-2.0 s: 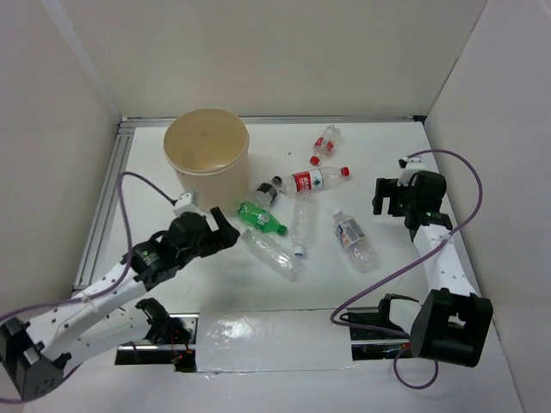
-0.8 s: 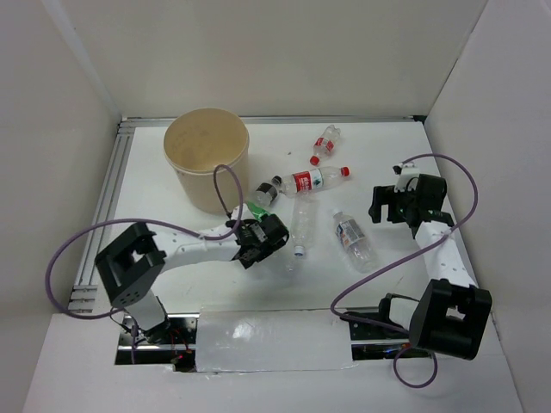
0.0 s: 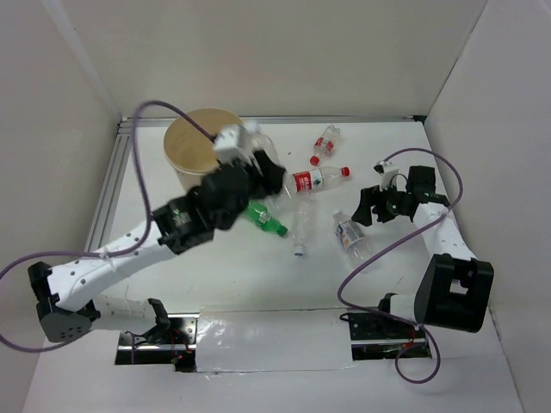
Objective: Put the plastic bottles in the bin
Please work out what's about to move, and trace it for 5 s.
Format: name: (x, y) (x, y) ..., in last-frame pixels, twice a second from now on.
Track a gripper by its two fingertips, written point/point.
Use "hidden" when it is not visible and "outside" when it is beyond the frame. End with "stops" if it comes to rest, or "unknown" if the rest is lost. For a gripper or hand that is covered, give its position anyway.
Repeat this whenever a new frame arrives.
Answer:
clear unlabelled bottle: (269, 165) hidden hidden (219, 163) hidden hidden (220, 162) stops
clear bottle with blue label: (355, 241) (355, 241) (358, 241) (341, 150) (228, 130) (202, 144) (211, 166) (210, 163) stops
green bottle: (263, 217) (263, 217) (263, 217) (263, 217) (263, 217) (263, 217) (262, 217) (263, 220) (270, 232) hidden hidden
robot's left gripper: (263, 170)/(284, 168) (170, 123)/(190, 114) (225, 142)/(260, 143) (230, 239)/(258, 232) (228, 261)/(256, 255) (238, 249)/(264, 239) (258, 230)/(281, 214) (248, 228)/(263, 218) (265, 240)/(285, 237) (222, 146)/(245, 138) (176, 140)/(205, 126)
robot's right gripper: (353, 218)/(372, 211) (341, 224)/(361, 215) (341, 234)/(356, 227) (326, 148)/(339, 133) (211, 128)/(216, 106) (200, 137)/(208, 110) (321, 162)/(338, 150) (330, 210)/(346, 200) (323, 209)/(335, 200) (321, 206)/(337, 200) (304, 214)/(323, 211)

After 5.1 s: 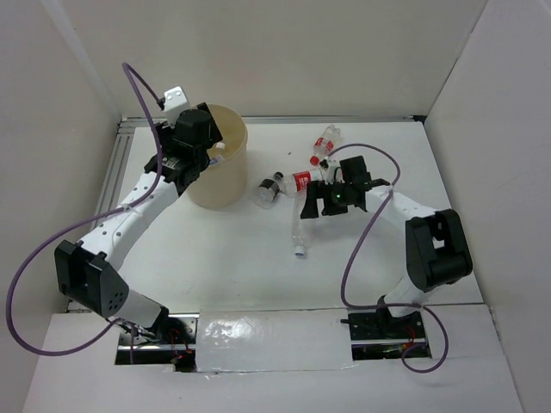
clear bottle with blue-white cap: (301, 225) (302, 209) (290, 155) (211, 97) (201, 146) (215, 152) (219, 152) (219, 152) (220, 152) stops
large bottle with red label: (313, 180) (313, 180) (313, 180) (313, 180) (313, 180) (313, 179) (313, 177) (325, 185) (329, 189) stops
robot's left gripper: (178, 139)/(207, 126) (227, 191)/(259, 198) (239, 238)/(267, 249) (245, 249)/(271, 263) (250, 211)/(276, 223) (264, 179)/(287, 190) (255, 181)/(276, 192) (276, 181)/(293, 191) (205, 101)/(230, 100) (187, 132)/(219, 130) (228, 187)/(258, 195)
robot's right gripper: (302, 216)/(322, 213) (295, 213)/(309, 212) (283, 153)/(292, 144) (198, 101)/(204, 87) (238, 96)/(252, 82) (355, 167)/(365, 167) (359, 192)/(369, 191) (353, 193)/(367, 191) (348, 188)/(358, 180) (339, 175)/(346, 151) (336, 204)/(326, 179)

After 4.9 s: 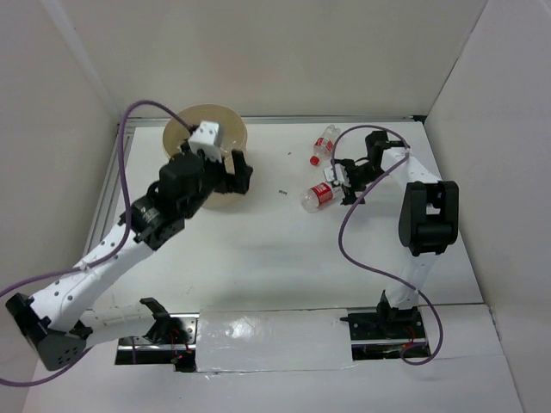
green bottle: hidden (197, 146) (197, 146) (196, 151) (194, 157) stops
large bottle with red label: (328, 191) (309, 179) (259, 131) (202, 123) (205, 142) (219, 132) stops
small bottle with red label: (325, 144) (325, 144) (325, 144) (325, 144) (325, 144) (325, 144) (325, 144) (324, 144) (316, 149) (250, 119) (198, 111)
robot's left gripper: (219, 161)/(251, 167) (226, 262)/(253, 269) (236, 268)/(261, 275) (236, 270)/(260, 278) (234, 273)/(259, 280) (237, 274)/(261, 282) (237, 277)/(262, 284) (238, 278)/(262, 286) (238, 278)/(263, 286) (242, 276)/(266, 284) (243, 274)/(267, 282)
robot's right gripper: (341, 204)/(333, 178) (326, 202)/(320, 191) (265, 141)/(264, 125) (187, 130)/(186, 102) (197, 100)/(212, 75) (314, 80)/(337, 80) (321, 116)/(343, 123) (323, 138)/(342, 145) (309, 141)/(324, 147) (240, 80)/(255, 72) (174, 123)/(189, 113)

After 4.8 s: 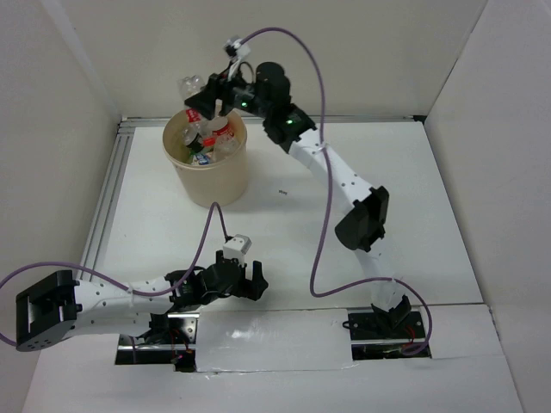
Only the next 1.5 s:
small bottle with red label: (195, 106) (204, 122) (214, 138) (220, 148)
robot's left gripper: (243, 275)/(267, 283) (243, 273)/(267, 281) (254, 261)/(278, 273) (262, 242)/(287, 256)
robot's right gripper: (186, 101)/(200, 90) (182, 120)/(202, 107) (269, 88)/(297, 70) (352, 172)/(382, 163)

